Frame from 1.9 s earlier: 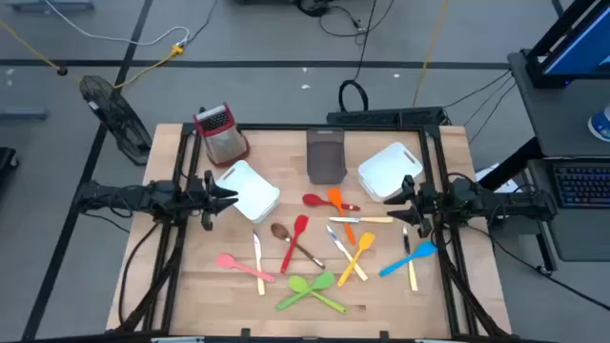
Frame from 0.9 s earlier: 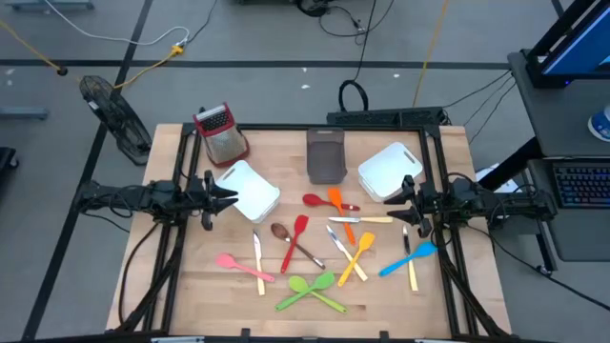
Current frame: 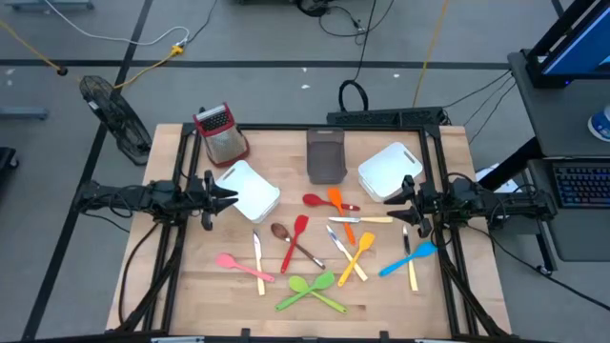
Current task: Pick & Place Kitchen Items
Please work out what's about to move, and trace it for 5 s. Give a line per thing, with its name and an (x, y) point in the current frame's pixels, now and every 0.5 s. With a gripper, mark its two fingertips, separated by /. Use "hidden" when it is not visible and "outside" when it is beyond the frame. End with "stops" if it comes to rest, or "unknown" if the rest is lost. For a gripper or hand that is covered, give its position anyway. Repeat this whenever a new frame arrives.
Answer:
robot's right gripper: (387, 214)/(384, 204) (387, 213)/(384, 204) (386, 210)/(384, 201) (387, 206)/(384, 198) (388, 203)/(385, 195) (373, 193)/(371, 184) (356, 218)/(355, 208) (366, 233)/(364, 222) (367, 231)/(366, 217) (367, 228)/(367, 215) (373, 226)/(373, 213)

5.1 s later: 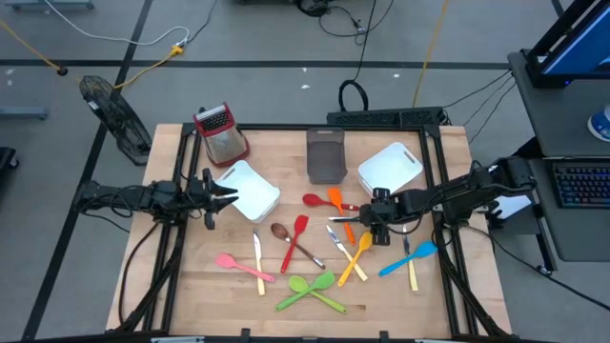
cream-handled table knife: (361, 219) (361, 219) (351, 216) (341, 213) (338, 210) (340, 209) (335, 193) (336, 181) (334, 176) (326, 174) (318, 171)
robot's left gripper: (238, 192)/(239, 198) (238, 192)/(239, 198) (238, 191)/(238, 196) (228, 182)/(226, 187) (232, 181)/(230, 185) (259, 185)/(258, 189) (300, 186)/(302, 191) (317, 191)/(319, 195) (319, 188)/(321, 191) (318, 185)/(321, 191) (325, 192)/(328, 197)
robot's right gripper: (373, 226)/(373, 214) (372, 223)/(372, 220) (367, 221)/(368, 218) (347, 220)/(347, 217) (339, 213)/(337, 211) (337, 209)/(336, 206) (333, 196)/(333, 194) (334, 187)/(333, 184) (332, 184)/(331, 182) (324, 184)/(323, 183) (315, 182)/(314, 180)

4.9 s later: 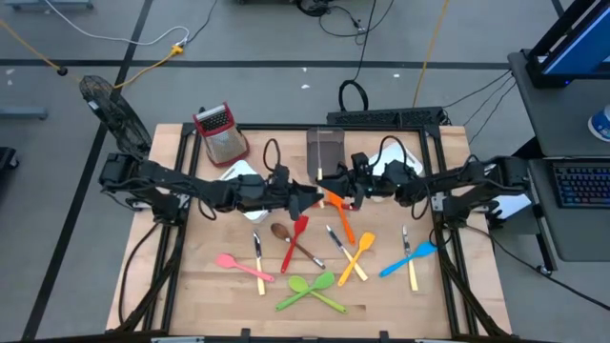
cream-handled table knife: (319, 171) (315, 171) (315, 172) (315, 172) (293, 173) (272, 174) (253, 179) (243, 198) (241, 208) (249, 202) (250, 197)
robot's left gripper: (321, 189)/(324, 195) (325, 188)/(329, 194) (322, 192)/(326, 196) (323, 196)/(324, 197) (317, 199)/(319, 200) (298, 194)/(300, 195) (259, 204)/(262, 204) (250, 220)/(253, 219) (254, 227)/(257, 225) (264, 223)/(267, 221) (265, 215)/(267, 213)
robot's right gripper: (317, 181)/(316, 180) (313, 183)/(312, 182) (312, 184)/(312, 183) (312, 186)/(311, 183) (311, 189)/(310, 186) (311, 192)/(312, 189) (314, 199)/(316, 194) (316, 177)/(318, 171) (336, 158)/(337, 150) (347, 164)/(348, 155) (350, 166)/(352, 158)

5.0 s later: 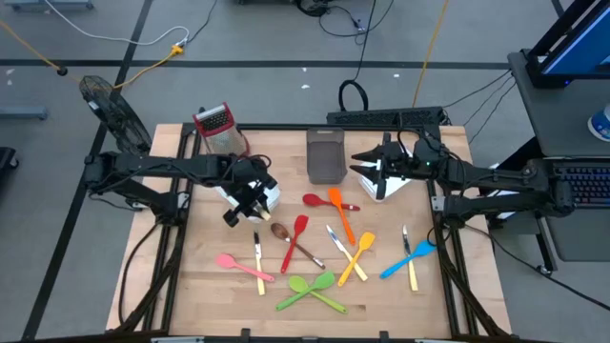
robot's left gripper: (265, 215)/(267, 213) (266, 219)/(270, 216) (264, 219)/(273, 211) (277, 210)/(285, 201) (285, 213)/(293, 208) (282, 201)/(290, 204) (278, 205)/(285, 212) (273, 202)/(280, 209) stops
robot's right gripper: (350, 166)/(352, 158) (350, 166)/(352, 158) (350, 167)/(352, 158) (350, 168)/(352, 160) (351, 171)/(352, 163) (357, 182)/(358, 175) (359, 201)/(360, 194) (358, 234)/(355, 225) (386, 242)/(382, 234) (403, 260)/(397, 253) (407, 266)/(401, 259)

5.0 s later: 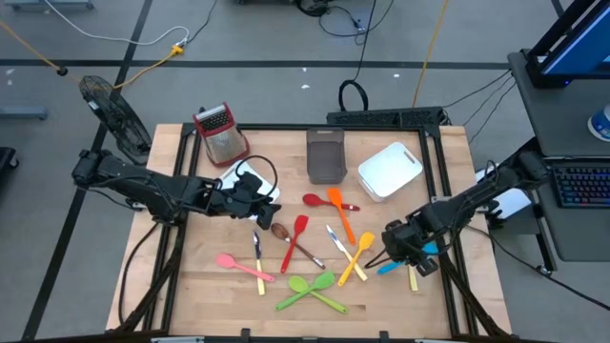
blue silicone spatula: (409, 258) (409, 258) (409, 258) (407, 257) (395, 253) (376, 226) (352, 195) (331, 191) (328, 191) (321, 195) (319, 198)
robot's left gripper: (274, 199)/(282, 206) (274, 199)/(281, 207) (274, 199)/(281, 207) (274, 199)/(281, 207) (275, 198)/(281, 206) (287, 206)/(292, 213) (304, 210)/(309, 213) (314, 204)/(319, 205) (314, 212)/(318, 214) (312, 215)/(317, 217) (316, 220)/(319, 221)
robot's right gripper: (407, 266)/(401, 259) (404, 268)/(399, 260) (406, 269)/(402, 262) (402, 261)/(401, 260) (390, 262)/(389, 260) (370, 231)/(369, 230) (345, 198)/(344, 197) (324, 196)/(323, 195) (322, 196)/(321, 196) (315, 202)/(314, 201) (314, 205)/(313, 205)

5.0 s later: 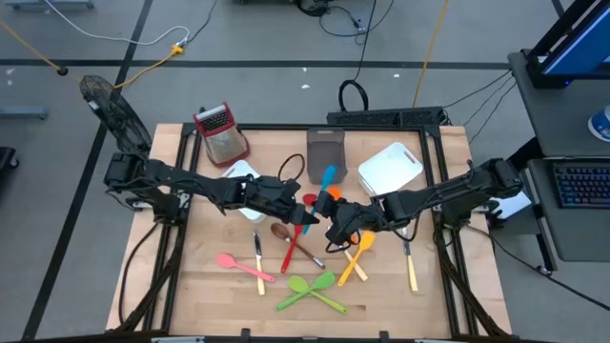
blue silicone spatula: (319, 198) (321, 200) (310, 197) (312, 169) (319, 165) (327, 161) (327, 158) stops
robot's left gripper: (316, 220)/(319, 221) (318, 221)/(318, 221) (310, 215)/(310, 215) (317, 186)/(317, 186) (322, 175)/(323, 175) (334, 172)/(335, 172) (335, 175)/(336, 175) (332, 168)/(333, 167) (331, 166)/(332, 164) (329, 166)/(333, 161) (331, 172)/(338, 162)
robot's right gripper: (314, 205)/(313, 205) (316, 207)/(313, 205) (323, 197)/(321, 192) (348, 200)/(347, 196) (362, 184)/(362, 184) (372, 179)/(372, 179) (381, 178)/(381, 178) stops

